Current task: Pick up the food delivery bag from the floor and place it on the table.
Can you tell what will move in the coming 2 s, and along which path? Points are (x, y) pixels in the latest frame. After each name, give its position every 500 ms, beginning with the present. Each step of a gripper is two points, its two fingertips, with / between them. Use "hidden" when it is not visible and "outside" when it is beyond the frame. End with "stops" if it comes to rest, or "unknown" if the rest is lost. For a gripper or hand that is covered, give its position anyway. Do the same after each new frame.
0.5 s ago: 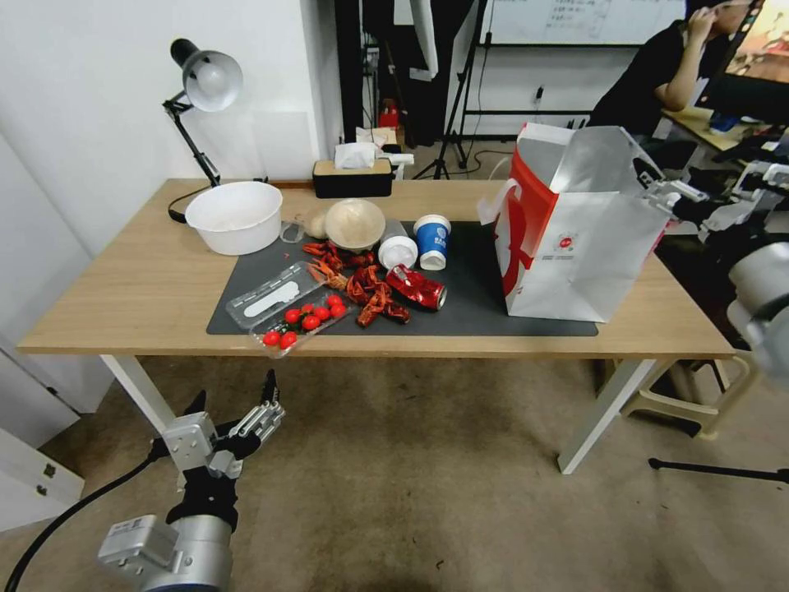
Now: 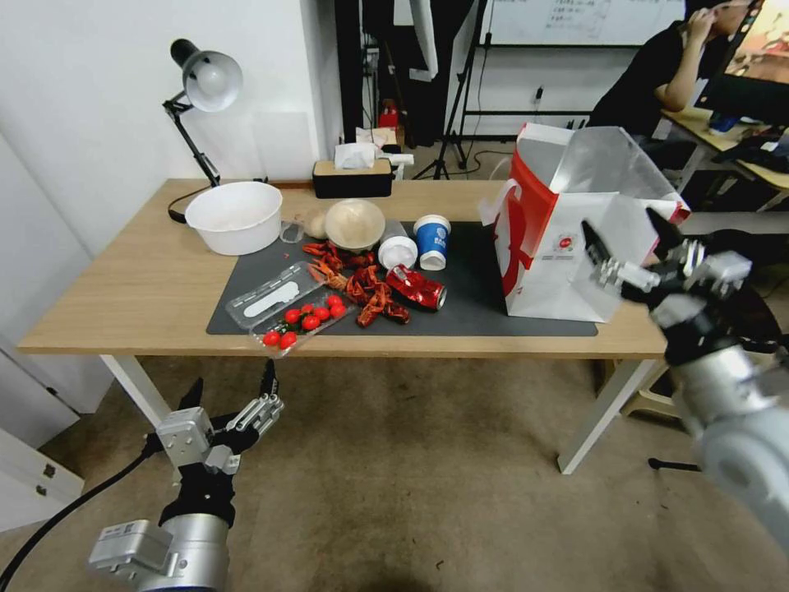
robot's left gripper: (206, 379)/(273, 361) (214, 376)/(283, 363) (225, 375)/(294, 367) (222, 371)/(291, 362) (220, 372)/(289, 361)
robot's right gripper: (650, 209)/(588, 222) (631, 290)/(559, 306) (592, 351)/(524, 357) (573, 361)/(508, 365) (572, 365)/(508, 367)

